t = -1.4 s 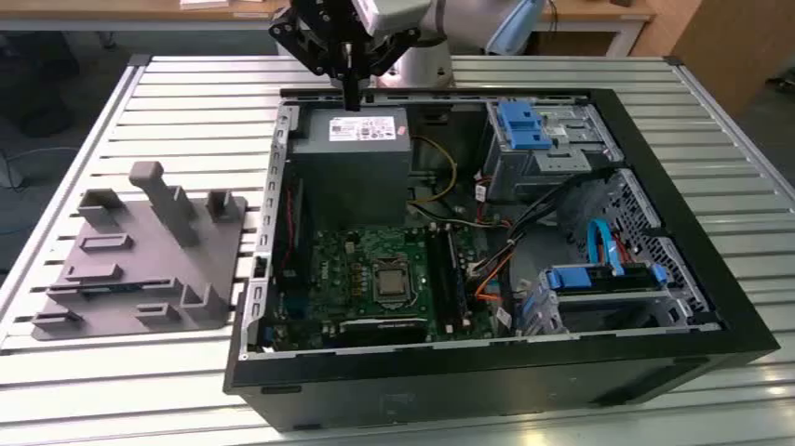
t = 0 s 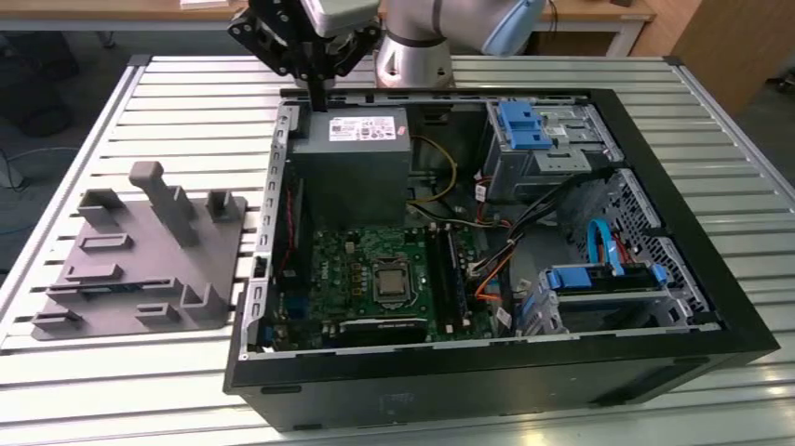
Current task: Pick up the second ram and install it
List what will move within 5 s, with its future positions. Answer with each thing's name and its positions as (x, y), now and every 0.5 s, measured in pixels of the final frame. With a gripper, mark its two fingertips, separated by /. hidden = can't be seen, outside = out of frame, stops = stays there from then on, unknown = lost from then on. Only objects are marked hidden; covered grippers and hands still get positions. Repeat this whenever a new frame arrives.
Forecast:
gripper: (325, 113)/(325, 113) (307, 114)/(307, 114) (291, 115)/(291, 115) (274, 115)/(274, 115) (255, 116)/(255, 116) (242, 117)/(241, 117) (229, 117)/(229, 117) (218, 118)/(218, 118) (206, 119)/(205, 119) (195, 120)/(194, 120) (187, 121)/(187, 121)

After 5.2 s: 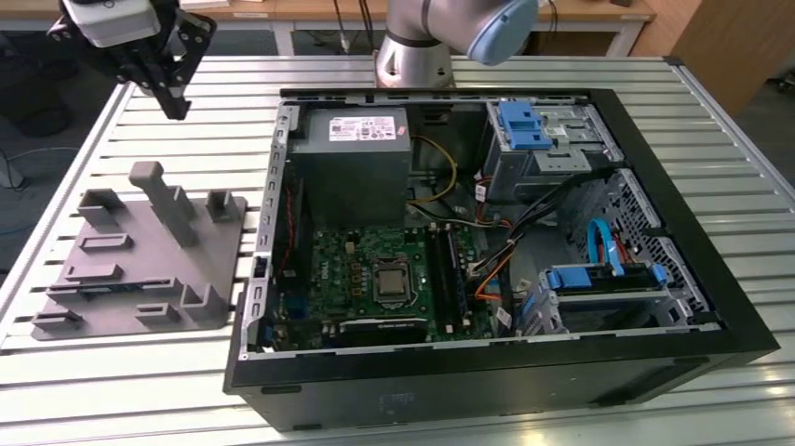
gripper: (184, 122)/(184, 122) (175, 128)/(175, 128) (168, 134)/(168, 134) (161, 138)/(161, 138) (154, 141)/(154, 141) (147, 144)/(146, 144) (142, 148)/(142, 148) (140, 153)/(140, 153) (139, 159)/(139, 159) (136, 165)/(136, 165) (133, 169)/(133, 169)

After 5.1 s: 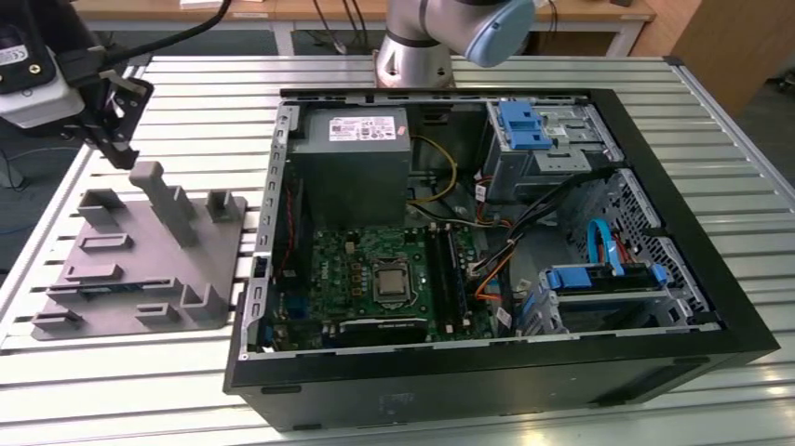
gripper: (133, 170)/(133, 170) (133, 176)/(133, 176) (125, 183)/(125, 183) (111, 191)/(110, 191) (103, 205)/(103, 205) (98, 210)/(97, 210) (96, 213)/(95, 213) (93, 224)/(93, 224) (91, 237)/(91, 237) (94, 244)/(94, 244) (98, 251)/(98, 251)

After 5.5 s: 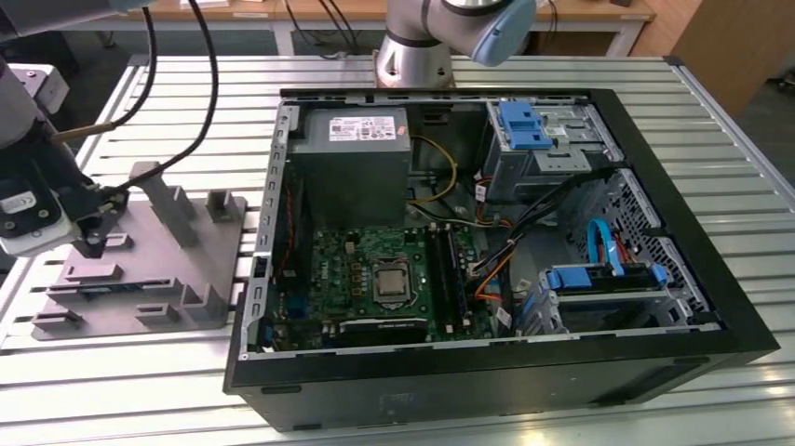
gripper: (102, 257)/(102, 257) (105, 262)/(105, 262) (108, 267)/(108, 267) (112, 272)/(112, 272) (115, 277)/(115, 277) (118, 281)/(118, 281) (118, 282)/(118, 282) (119, 282)/(118, 282) (119, 282)/(119, 282) (127, 282)/(127, 282) (129, 282)/(129, 282)

